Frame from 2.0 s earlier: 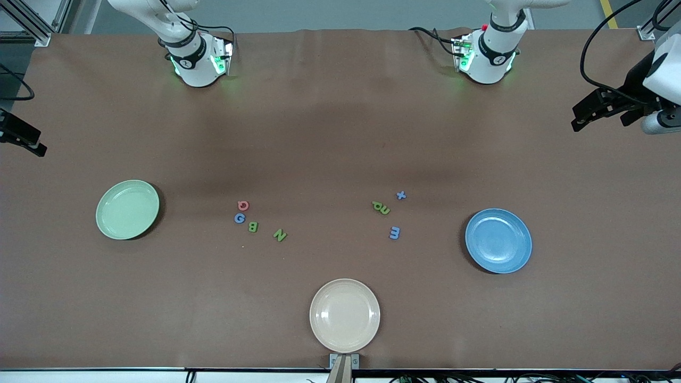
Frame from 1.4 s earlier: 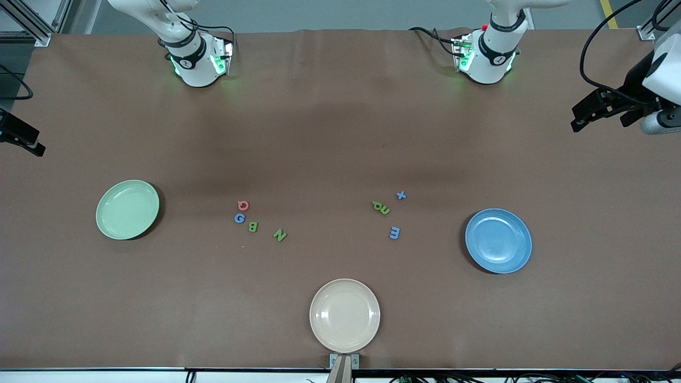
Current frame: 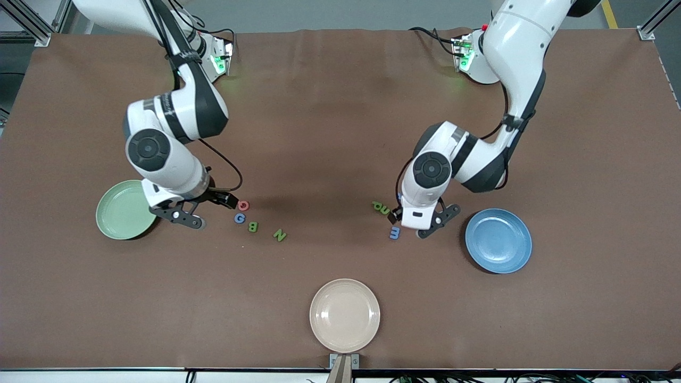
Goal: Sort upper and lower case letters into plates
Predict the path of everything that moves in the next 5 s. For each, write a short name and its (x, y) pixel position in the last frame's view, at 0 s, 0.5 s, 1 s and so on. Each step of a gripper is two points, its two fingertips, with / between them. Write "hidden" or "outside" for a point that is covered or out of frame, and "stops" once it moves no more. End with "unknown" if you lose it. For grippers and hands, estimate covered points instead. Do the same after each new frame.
robot's left gripper: (398, 219)/(422, 201) (395, 241)/(409, 217) (393, 247)/(402, 224) (388, 243)/(397, 222) (390, 241)/(397, 225) (391, 239)/(396, 229) (396, 250)/(403, 240) (465, 242)/(477, 235) (508, 231)/(522, 225) (508, 235)/(520, 230) (501, 239)/(519, 231)
robot's right gripper: (201, 195)/(231, 205) (244, 202)/(268, 215) (263, 221)/(286, 235) (266, 226)/(289, 240) (270, 229)/(288, 241) (275, 233)/(286, 241) (277, 235)/(285, 240) (256, 225)/(266, 229) (159, 215)/(170, 216) (130, 206)/(139, 206) (116, 206)/(126, 206)

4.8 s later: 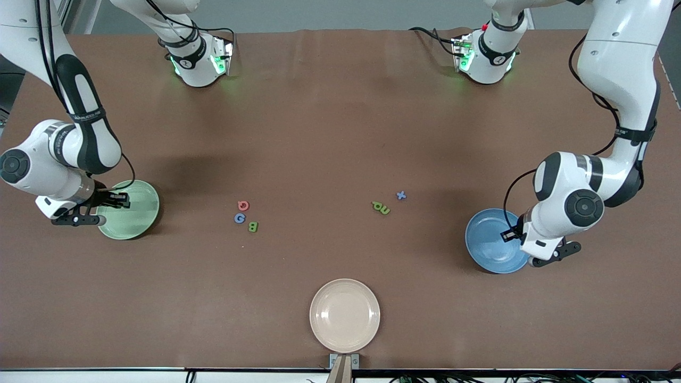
robot's left gripper: (507, 236)/(520, 231) (482, 240)/(508, 228) (426, 225)/(449, 211) (386, 213)/(403, 198) (381, 215)/(395, 202) (378, 216)/(390, 205) (384, 221)/(389, 216) (409, 241)/(415, 235) (440, 247)/(447, 243) (457, 252)/(465, 248) (494, 258)/(502, 255)
robot's right gripper: (118, 206)/(128, 206) (120, 207)/(129, 207) (114, 208)/(133, 207) (165, 211)/(196, 209) (229, 220)/(258, 213) (235, 229)/(262, 223) (242, 230)/(262, 226) (249, 229)/(261, 227) (251, 228)/(259, 227) (187, 213)/(196, 211) (141, 209)/(150, 207)

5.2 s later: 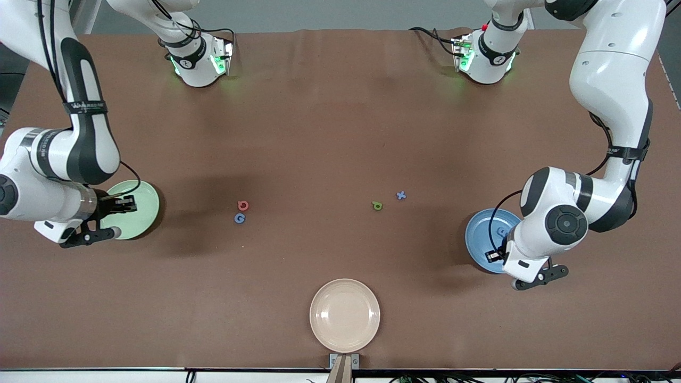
robot's left gripper: (496, 257)/(505, 254) (487, 250)/(501, 246) (476, 248)/(504, 238) (435, 234)/(461, 219) (386, 212)/(406, 191) (366, 209)/(381, 185) (375, 214)/(386, 193) (371, 211)/(381, 193) (374, 212)/(380, 199) (378, 213)/(383, 204) (378, 212)/(383, 204)
robot's right gripper: (126, 210)/(134, 208) (121, 207)/(128, 205) (129, 204)/(136, 202) (123, 208)/(141, 205) (139, 204)/(169, 200) (202, 206)/(231, 202) (225, 214)/(252, 212) (228, 219)/(251, 217) (231, 219)/(249, 217) (233, 219)/(246, 218) (227, 223)/(237, 222)

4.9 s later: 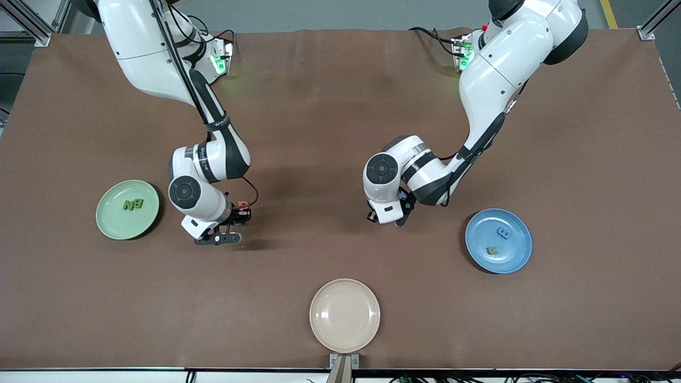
robot's left gripper: (378, 213)/(383, 204) (378, 212)/(382, 205) (376, 215)/(380, 208) (420, 250)/(425, 242) (478, 261)/(484, 255) (494, 244)/(504, 237) (454, 227)/(475, 208) (409, 207)/(424, 185) (398, 205)/(412, 186) (393, 202)/(404, 187) (392, 203)/(402, 190)
robot's right gripper: (232, 221)/(242, 221) (166, 220)/(177, 218) (120, 215)/(131, 213) (131, 217)/(141, 215) (129, 218)/(146, 215) (172, 215)/(200, 201) (222, 207)/(245, 190) (232, 212)/(254, 196) (229, 213)/(250, 198) (231, 214)/(249, 201) (234, 213)/(248, 203)

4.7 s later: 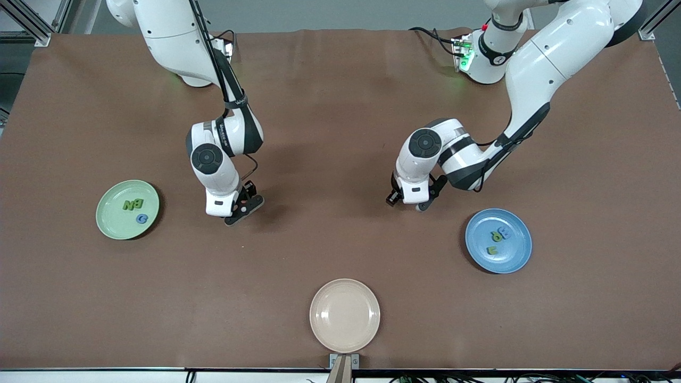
robot's left gripper: (393, 202)/(404, 188) (393, 203)/(403, 190) (394, 203)/(402, 192) (395, 202)/(401, 195) (407, 219)/(412, 212) (458, 248)/(466, 241) (493, 252)/(506, 242) (504, 266)/(531, 250) (535, 260)/(573, 256) (536, 239)/(576, 235) (534, 211)/(573, 203)
robot's right gripper: (232, 214)/(249, 202) (236, 212)/(247, 204) (236, 211)/(245, 205) (180, 215)/(190, 208) (116, 212)/(126, 206) (110, 208)/(120, 203) (109, 208)/(121, 203) (102, 204)/(129, 201) (91, 178)/(121, 180) (36, 159)/(76, 159) outside/(45, 149)

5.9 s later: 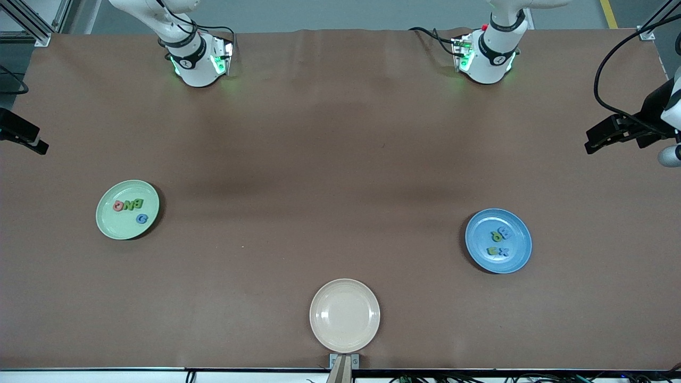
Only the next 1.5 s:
robot's left gripper: (587, 151)/(635, 145) (579, 137)/(626, 132) (575, 141)/(622, 136) (564, 140)/(610, 137)

